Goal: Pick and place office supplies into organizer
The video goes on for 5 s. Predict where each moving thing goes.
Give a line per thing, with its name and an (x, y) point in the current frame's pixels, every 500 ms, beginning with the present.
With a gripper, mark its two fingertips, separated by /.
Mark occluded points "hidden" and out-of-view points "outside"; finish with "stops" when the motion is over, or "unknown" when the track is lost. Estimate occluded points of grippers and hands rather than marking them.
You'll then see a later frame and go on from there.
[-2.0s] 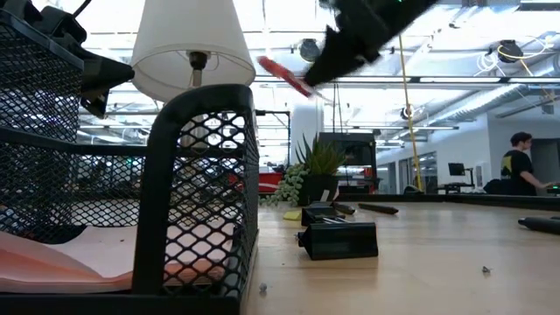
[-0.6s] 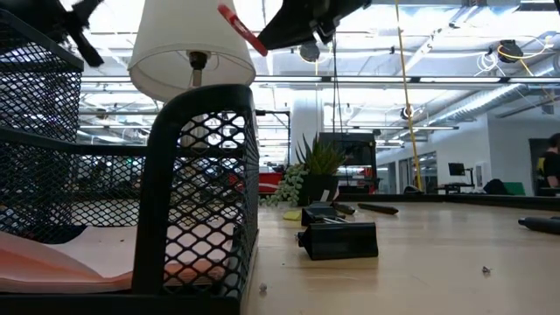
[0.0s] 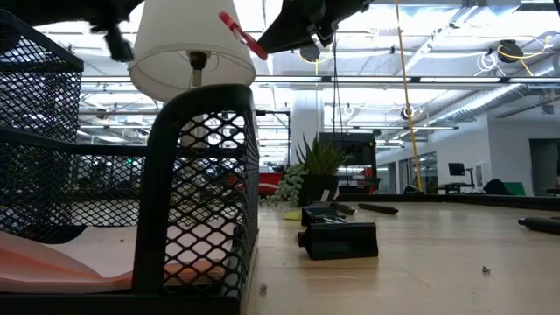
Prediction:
red-handled scissors: (245, 37) (251, 54) (255, 60) (258, 58) (260, 52) (262, 44) (252, 26) (235, 3) hidden hidden hidden
robot's left gripper: outside outside (204, 44)/(208, 14) (235, 42)/(241, 7) (245, 56)/(255, 22) (247, 50)/(249, 46) (240, 30)/(241, 25) outside outside outside outside
robot's right gripper: (255, 42)/(256, 43) (262, 54)/(263, 55) (266, 61)/(266, 61) (267, 61)/(267, 61) (265, 56)/(266, 56) (265, 53)/(266, 54) (300, 24)/(302, 29) (355, 44)/(358, 48) (354, 32)/(355, 40) (352, 23)/(354, 31) (353, 29)/(356, 36)

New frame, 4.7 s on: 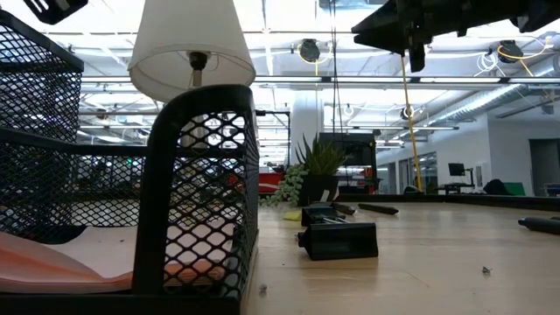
robot's left gripper: outside outside outside outside (253, 50)/(260, 18) (258, 50)/(263, 23) (258, 43)/(262, 15) (258, 36)/(262, 8) stops
robot's right gripper: (352, 24)/(354, 32) (353, 29)/(356, 36) (353, 27)/(355, 37) (353, 31)/(355, 41) outside/(375, 13) (364, 31)/(364, 43) (359, 73)/(356, 84) (324, 123)/(316, 131) (320, 185)/(306, 180) (314, 204)/(299, 195) (317, 222)/(302, 217)

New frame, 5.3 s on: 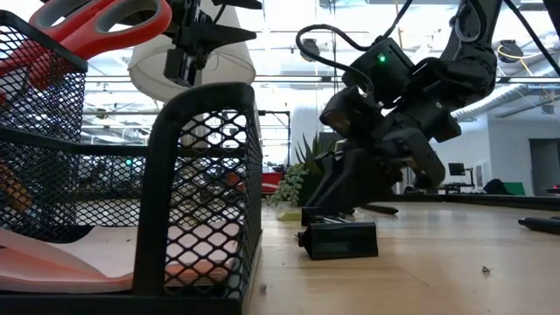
yellow sticky note pad: (296, 215) (294, 214) (291, 156) (288, 97) (293, 83) (268, 194) (258, 218) stops
robot's left gripper: (258, 35)/(262, 8) (258, 33)/(263, 6) (258, 30)/(262, 3) (254, 25)/outside (246, 36)/(255, 10) (253, 52)/(263, 27) (263, 39)/(273, 13) (268, 47)/(275, 20) (262, 37)/(268, 5) outside outside
robot's right gripper: (314, 222)/(308, 221) (300, 202)/(299, 203) (289, 155)/(287, 157) (287, 74)/(286, 77) (304, 38)/(302, 42) (298, 21)/(297, 24) (325, 76)/(324, 80) (341, 103)/(350, 132) (309, 64)/(327, 101) (279, 130)/(313, 155) (307, 167)/(340, 183)

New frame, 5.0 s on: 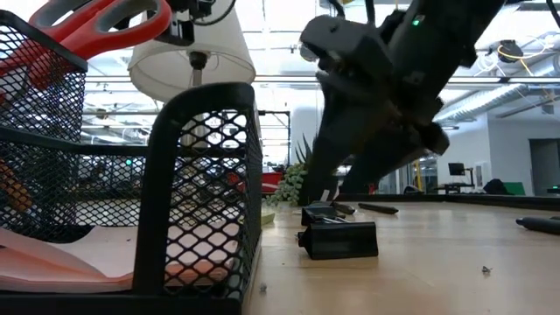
black binder clip: (322, 217) (318, 216) (313, 215) (312, 215) (312, 215) (312, 215) (309, 214) (316, 216) (319, 216) stops
robot's right gripper: (305, 170)/(338, 186) (291, 200)/(325, 213) (330, 219)/(347, 213) (351, 175)/(329, 168) (331, 172)/(303, 165) (332, 191)/(305, 182) (325, 203)/(300, 194) (321, 214)/(297, 205) (332, 223)/(307, 216) (333, 222)/(309, 218) (357, 245)/(331, 239)

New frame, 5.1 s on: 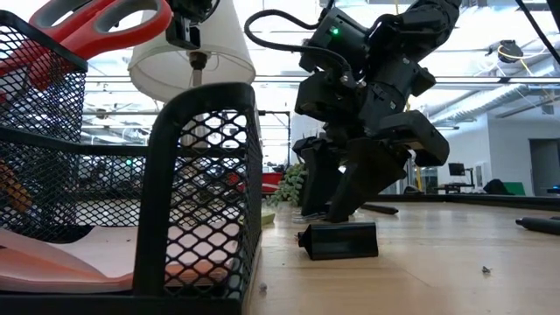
black binder clip: (321, 215) (321, 216) (319, 185) (298, 95) (284, 66) (280, 53) (279, 50) (277, 46) (277, 44) hidden hidden
robot's left gripper: outside outside outside outside (228, 40)/(237, 15) (251, 59)/(262, 33) (261, 59)/(272, 33) (267, 48)/(270, 40) (269, 39)/(269, 38) (263, 24)/(263, 24) outside
robot's right gripper: (362, 248)/(335, 241) (361, 248)/(342, 243) (321, 175)/(309, 174) (290, 84)/(290, 89) (278, 51)/(281, 59) (273, 37)/(275, 47) (272, 36)/(275, 45) (270, 27)/(272, 38) (269, 25)/(272, 37) (272, 9)/(275, 34) (324, 23)/(324, 49)

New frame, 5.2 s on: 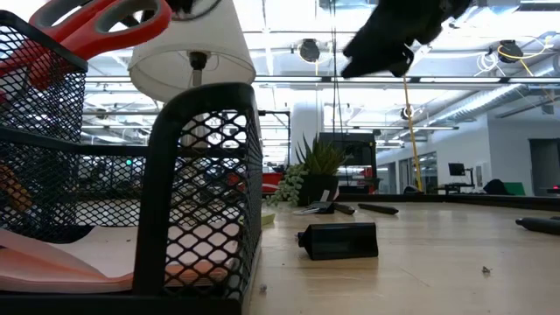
robot's left gripper: outside outside outside outside outside outside outside outside outside outside (296, 72)/(302, 67)
robot's right gripper: (341, 42)/(340, 64) (368, 98)/(361, 109) (408, 176)/(396, 178) (463, 226)/(445, 222) (458, 208)/(441, 208) (456, 205)/(439, 205) stops

